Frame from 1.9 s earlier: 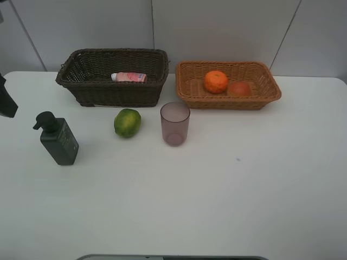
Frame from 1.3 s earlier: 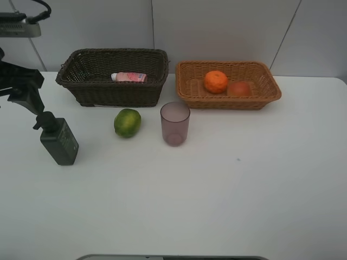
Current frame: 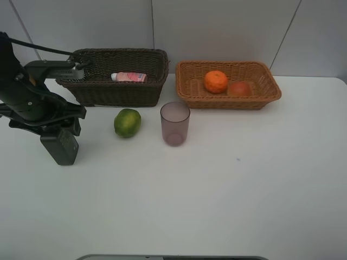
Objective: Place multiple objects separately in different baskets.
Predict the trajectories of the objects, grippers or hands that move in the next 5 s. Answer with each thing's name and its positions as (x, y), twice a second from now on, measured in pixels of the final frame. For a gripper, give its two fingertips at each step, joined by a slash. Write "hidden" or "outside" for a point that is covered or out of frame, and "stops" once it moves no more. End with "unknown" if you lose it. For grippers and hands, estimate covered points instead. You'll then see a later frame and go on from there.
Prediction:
dark pump bottle: (58, 139) (58, 139) (58, 139) (59, 136) (59, 109) (65, 43) (83, 47) (94, 68) (97, 69) stops
black robot gripper: (40, 134)/(78, 135) (45, 134)/(71, 135) (46, 134)/(69, 135) (46, 130)/(70, 131) (45, 101)/(70, 103) (49, 32)/(76, 33) (72, 40)/(94, 40) (82, 63)/(104, 63) (81, 62)/(108, 62) (84, 56)/(116, 57) (114, 62)/(148, 71)

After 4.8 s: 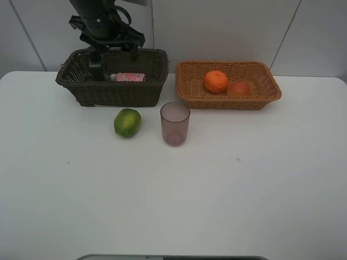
translucent purple cup: (175, 123) (175, 123) (175, 123) (175, 123) (175, 123) (176, 125) (177, 128) (176, 128) (172, 96) (157, 54) (138, 42)
black robot gripper: (99, 56)/(134, 61) (145, 75)/(176, 92) (165, 95)/(191, 119) (169, 111)/(193, 135) (172, 122)/(195, 145) (175, 131)/(191, 149) (180, 136)/(186, 143) (181, 136)/(185, 143) (180, 102)/(185, 107) (168, 58)/(173, 61) (149, 45)/(154, 47)

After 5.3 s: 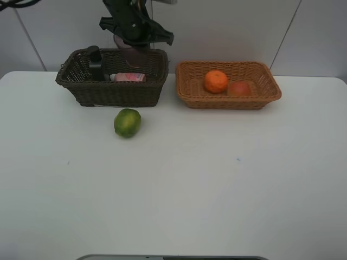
translucent purple cup: (132, 49) (138, 63) (143, 74) stops
black robot gripper: (141, 51)/(146, 54) (146, 64)/(151, 67) (149, 76)/(155, 79) (132, 70)/(160, 75) (120, 56)/(153, 57) (108, 88)/(142, 92) (100, 114)/(135, 120) (105, 118)/(139, 125) (109, 123)/(143, 131) (114, 127)/(141, 134) (114, 127)/(140, 134)

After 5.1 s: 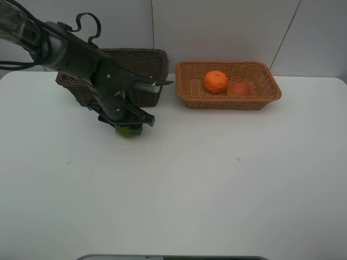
green mango: (127, 123) (128, 122) (152, 98) (175, 74) (206, 47) (209, 59) (204, 72) (201, 77) (194, 85) stops
black robot gripper: (114, 127)/(140, 134) (115, 126)/(141, 133) (139, 102)/(165, 108) (163, 78)/(190, 83) (198, 44)/(220, 60) (203, 55)/(221, 74) (199, 67)/(216, 87) (195, 67)/(218, 93) (197, 57)/(220, 82) outside outside

